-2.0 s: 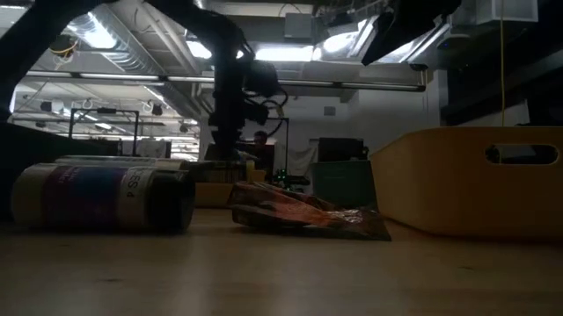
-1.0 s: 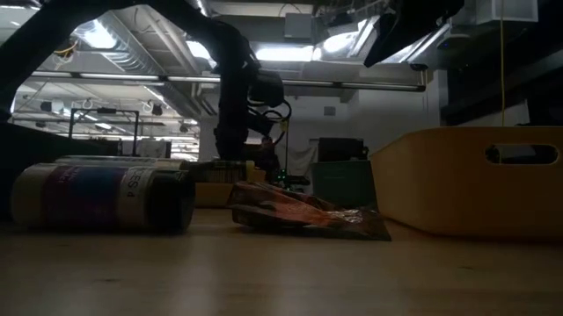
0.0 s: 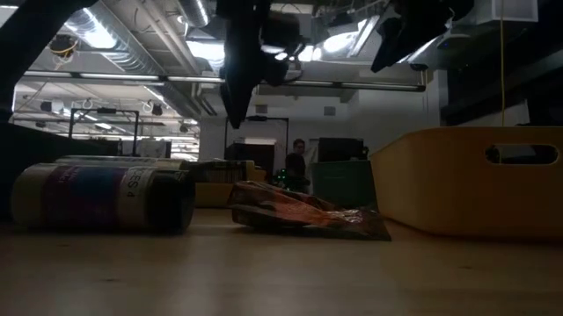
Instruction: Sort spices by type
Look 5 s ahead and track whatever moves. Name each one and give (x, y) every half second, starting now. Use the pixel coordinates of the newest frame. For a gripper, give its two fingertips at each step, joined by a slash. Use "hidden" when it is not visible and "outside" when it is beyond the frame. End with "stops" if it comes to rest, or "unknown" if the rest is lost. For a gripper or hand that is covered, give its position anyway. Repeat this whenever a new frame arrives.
spice bottle with purple label and black cap: (104, 198) (104, 198) (104, 198) (85, 199) (76, 197) (109, 125) (183, 57) (213, 87) (219, 129) (217, 143) (213, 150)
robot's left gripper: (236, 128)/(240, 123) (205, 122)/(198, 112) (156, 139)/(134, 135) (108, 178)/(78, 186) (113, 212)/(86, 226) (137, 169)/(120, 168) (200, 60)/(199, 57) (224, 89)/(226, 94) (223, 134)/(225, 138) (221, 147)/(224, 151) (216, 156)/(218, 161)
robot's right gripper: (385, 66)/(373, 72) (394, 63)/(379, 73) (392, 61)/(379, 72) (392, 61)/(379, 72) (392, 61)/(379, 72) (394, 69)/(379, 86) (370, 90)/(359, 104) (363, 86)/(352, 101) (363, 86)/(351, 100) (367, 92)/(353, 105) (383, 134)/(367, 142)

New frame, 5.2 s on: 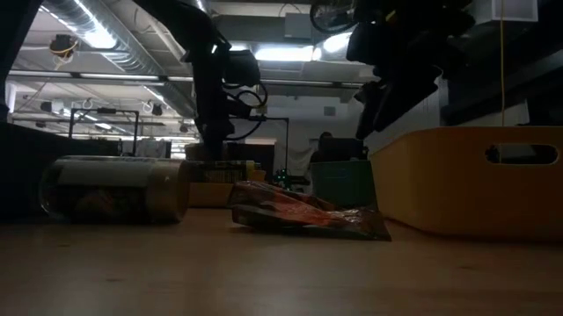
spice bottle with purple label and black cap: (212, 153) (220, 150) (229, 147) (230, 154) (233, 154) stops
black spice bottle with yellow cap: (216, 173) (216, 173) (216, 173) (215, 173) (213, 172) (209, 171) (206, 170) stops
robot's left gripper: (216, 157)/(218, 161) (222, 153)/(223, 158) (235, 149)/(236, 153) (234, 159)/(234, 164) (237, 158)/(236, 167) (241, 158)/(239, 167) (239, 155)/(236, 164) (238, 150)/(234, 158) (240, 140)/(236, 148) (234, 108)/(234, 112) (246, 93)/(248, 87)
robot's right gripper: (375, 130)/(360, 139) (371, 128)/(356, 136) (367, 126)/(352, 134) (367, 126)/(353, 134) (367, 126)/(353, 134) (367, 126)/(353, 134) (368, 126)/(353, 135) (373, 130)/(358, 138) (373, 129)/(358, 138) (369, 107)/(352, 124) (348, 64)/(331, 87)

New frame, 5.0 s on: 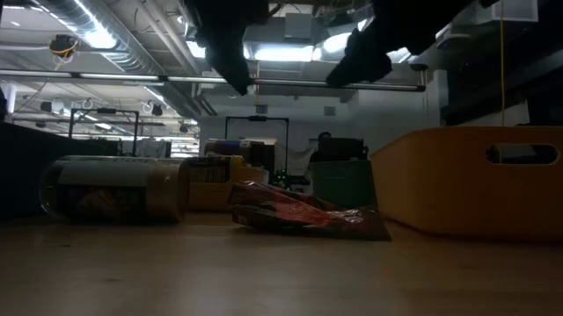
red-orange plastic spice packet: (304, 214) (304, 214) (301, 214) (301, 213) (301, 213) (297, 176) (337, 93) (404, 74) (459, 100) hidden hidden
robot's left gripper: (246, 93)/(248, 87) (251, 71)/(251, 58) (253, 58)/(251, 39) (255, 57)/(254, 38) (255, 57)/(254, 38) (238, 59)/(233, 40) (199, 45)/(190, 19) (187, 43)/(176, 16) (188, 44)/(177, 17) (187, 44)/(178, 17) (190, 67)/(193, 45)
robot's right gripper: (348, 64)/(331, 87) (296, 136)/(293, 147) (297, 200)/(296, 200) (293, 201)/(294, 201) (298, 207)/(298, 207) (301, 201)/(301, 201) (314, 83)/(314, 84) (417, 79)/(417, 79) (441, 98)/(441, 99) (462, 89)/(443, 100) (464, 88)/(442, 101)

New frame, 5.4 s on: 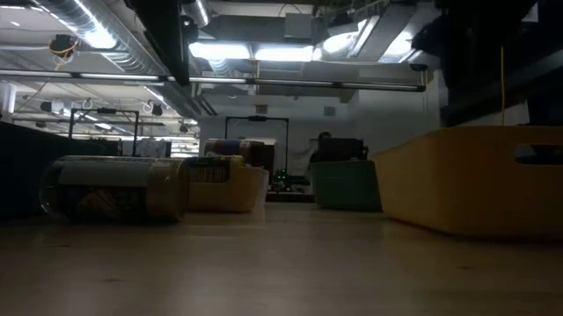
robot's left gripper: (185, 83)/(178, 66) (166, 80)/(153, 61) (165, 79)/(151, 60) (170, 78)/(159, 58) (171, 77)/(161, 56) (173, 77)/(163, 58) (173, 78)/(167, 58) (173, 78)/(167, 58) (173, 78)/(167, 58) (161, 82)/(156, 65) (151, 83)/(145, 65)
robot's right gripper: (476, 76)/(453, 90) (478, 32)/(462, 46) (490, 77)/(472, 94) (493, 41)/(468, 60) (447, 71)/(433, 83) (450, 117)/(436, 126) (456, 87)/(439, 96) stops

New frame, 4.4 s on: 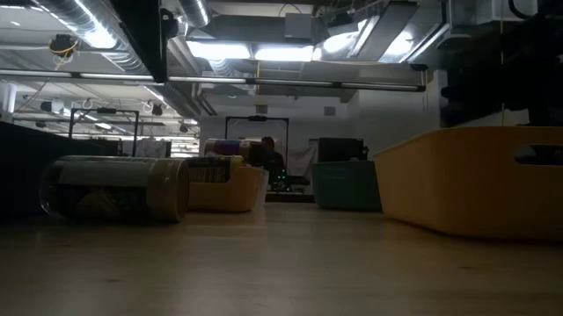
clear spice jar with gold lid: (115, 190) (115, 190) (115, 190) (115, 190) (115, 190) (115, 190) (115, 190) (115, 190) (119, 179) (112, 133) (91, 71)
robot's left gripper: (164, 81)/(158, 64) (151, 83)/(145, 65) (145, 94)/(132, 69) (128, 153)/(103, 146) (123, 187)/(96, 187) (121, 189)/(98, 190) (123, 188)/(98, 190) (131, 201)/(102, 208) (130, 200)/(111, 203) (131, 158)/(114, 154) (101, 90)/(83, 83)

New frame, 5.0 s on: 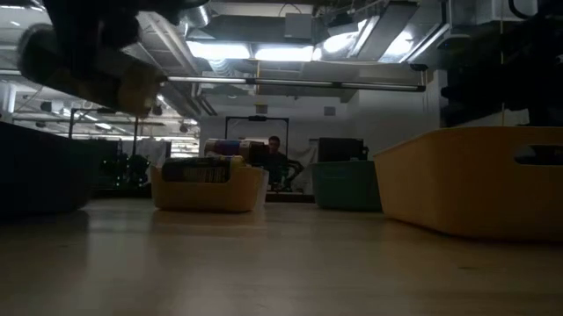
clear spice jar with gold lid: (91, 71) (43, 62) (12, 59) (19, 99) hidden hidden hidden hidden hidden hidden hidden
dark green bin: (37, 171) (37, 171) (37, 171) (38, 171) (44, 171) (45, 171) (51, 171) (57, 170) stops
robot's left gripper: (101, 90)/(83, 83) (46, 71)/(34, 68) outside outside/(4, 128) outside outside (2, 150)/(44, 154) (81, 110)/(126, 90) outside outside outside

